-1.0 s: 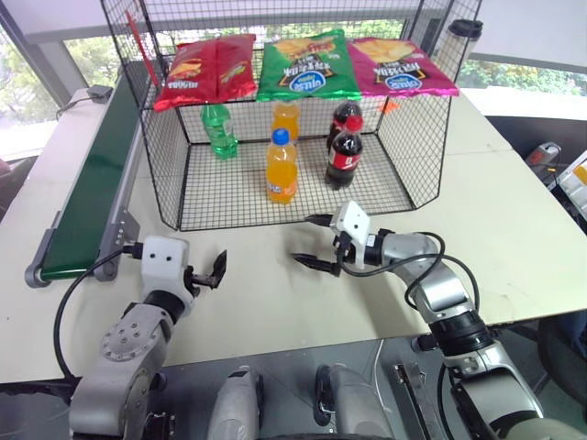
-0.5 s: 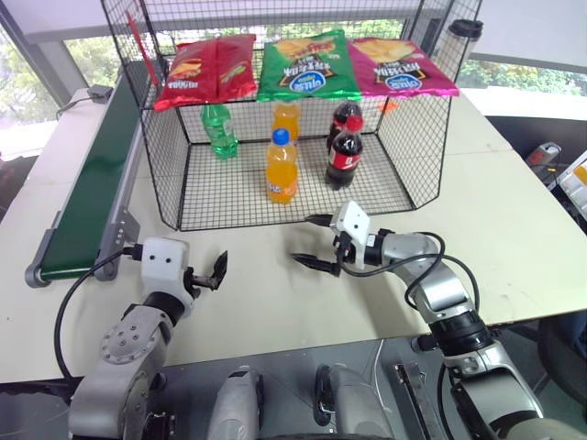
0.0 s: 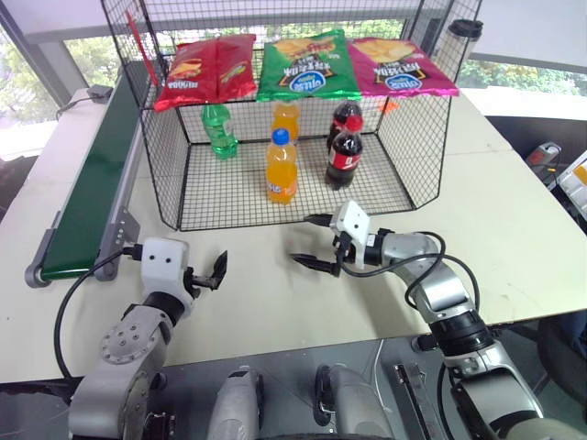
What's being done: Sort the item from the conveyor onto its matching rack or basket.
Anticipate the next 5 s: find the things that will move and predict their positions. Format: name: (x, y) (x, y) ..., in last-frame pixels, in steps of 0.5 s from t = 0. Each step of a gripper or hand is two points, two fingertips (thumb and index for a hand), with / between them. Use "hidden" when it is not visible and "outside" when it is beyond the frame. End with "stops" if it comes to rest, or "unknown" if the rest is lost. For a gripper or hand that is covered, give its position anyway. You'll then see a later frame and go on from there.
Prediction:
green soda bottle with yellow cap: hidden hidden hidden (111, 75) (107, 87) (93, 115) (78, 152) (58, 192) (40, 227) (54, 225) (100, 192)
left gripper: (160, 247)/(227, 250) (160, 245)/(227, 247) (147, 235)/(215, 235) (85, 241)/(158, 233) (54, 255)/(130, 245) (41, 261)/(117, 248) (27, 254)/(102, 240) (26, 253)/(97, 237) (30, 250)/(88, 234) (49, 238)/(100, 224) (92, 209)/(147, 199)
right gripper: (303, 218)/(290, 256) (299, 221)/(287, 259) (296, 223)/(285, 262) (295, 223)/(284, 263) (293, 223)/(283, 264) (291, 222)/(281, 264) (284, 217)/(274, 262) stops
human hand: outside outside outside (84, 65)/(102, 67) (24, 94)/(40, 104) outside outside outside outside outside outside

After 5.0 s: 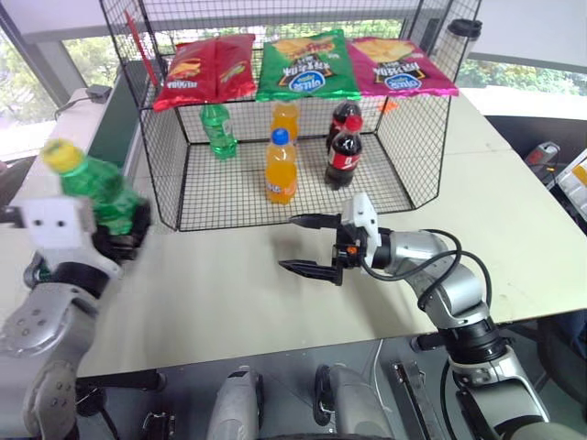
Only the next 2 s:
green soda bottle with yellow cap: (100, 192) (195, 165) (226, 170) (223, 174) (222, 175)
left gripper: (92, 209)/(147, 199) (182, 181)/(226, 180) (212, 183)/(249, 183) (194, 181)/(245, 180) (176, 172)/(232, 170)
right gripper: (288, 219)/(278, 262) (303, 218)/(290, 256) (303, 206)/(285, 241) stops

